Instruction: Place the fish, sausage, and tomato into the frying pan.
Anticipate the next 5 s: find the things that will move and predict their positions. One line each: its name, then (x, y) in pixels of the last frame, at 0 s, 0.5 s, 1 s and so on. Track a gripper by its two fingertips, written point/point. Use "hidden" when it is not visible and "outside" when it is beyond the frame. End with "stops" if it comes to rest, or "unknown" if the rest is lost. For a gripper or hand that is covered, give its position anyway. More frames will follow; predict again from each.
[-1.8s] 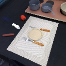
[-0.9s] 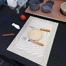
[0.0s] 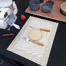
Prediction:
brown sausage: (8, 35) (8, 35) (8, 35) hidden hidden hidden hidden (17, 26) (22, 20) hidden hidden
robot gripper: (9, 30)/(15, 23) (9, 34)/(12, 26) (9, 37)/(10, 28) (9, 38)/(10, 30) (9, 39)/(9, 31) (9, 37)/(9, 34) (11, 34)/(12, 32) (16, 28)/(17, 25) (21, 21)/(22, 18) outside outside

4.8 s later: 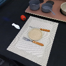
brown sausage: hidden hidden hidden (48, 0) (49, 3) (48, 6) (47, 7) stops
robot gripper: outside outside outside (50, 2)/(48, 0) (50, 5)/(49, 2) (51, 7)/(48, 3) (51, 8)/(47, 3) (49, 6)/(45, 1) (46, 4)/(42, 0) (41, 6)/(39, 1) (37, 10)/(36, 4)

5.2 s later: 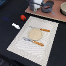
white toy fish: (16, 26) (16, 26) (16, 26) (16, 26) (16, 26) (16, 26) (16, 26) (16, 26) (18, 24) (22, 19) (30, 10)
robot gripper: (35, 12)/(35, 6) (29, 17)/(31, 11) (23, 22)/(27, 15) (19, 25)/(24, 19) (17, 27)/(22, 20) (15, 29)/(21, 22) (14, 30)/(19, 24) (15, 28)/(18, 25) (17, 26)/(18, 24) (22, 21)/(23, 18) (30, 12)/(31, 9)

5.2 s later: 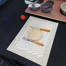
white toy fish: (34, 6) (38, 0) (41, 0) (45, 0) (47, 1) (46, 3) (47, 5) (47, 7) (48, 9) stops
robot gripper: (34, 8)/(35, 4) (38, 1)/(38, 0) (42, 2)/(42, 0) (46, 2)/(46, 0) (47, 3)/(47, 0) (46, 4)/(47, 1) (47, 3)/(47, 1) (48, 2)/(48, 0) (48, 1)/(48, 0) outside outside

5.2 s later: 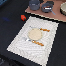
robot gripper: outside outside outside (30, 5)/(37, 2) (26, 9)/(33, 6) (22, 14)/(30, 10) (20, 16)/(28, 12) (20, 18)/(27, 14) (19, 20)/(26, 16) (20, 21)/(26, 17) (21, 20)/(26, 18)

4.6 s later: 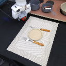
red tomato: (23, 18) (23, 18) (27, 12) (31, 6) (37, 1) hidden (48, 0) (49, 2) (47, 4) (46, 5) (45, 6)
robot gripper: (20, 21)/(26, 17) (21, 20)/(25, 18) (24, 15)/(29, 12) (28, 9)/(34, 6) (34, 4)/(39, 1) outside (45, 2)/(50, 0) (46, 5)/(51, 1) (46, 4)/(52, 1) (46, 3)/(52, 0) (46, 3)/(53, 0)

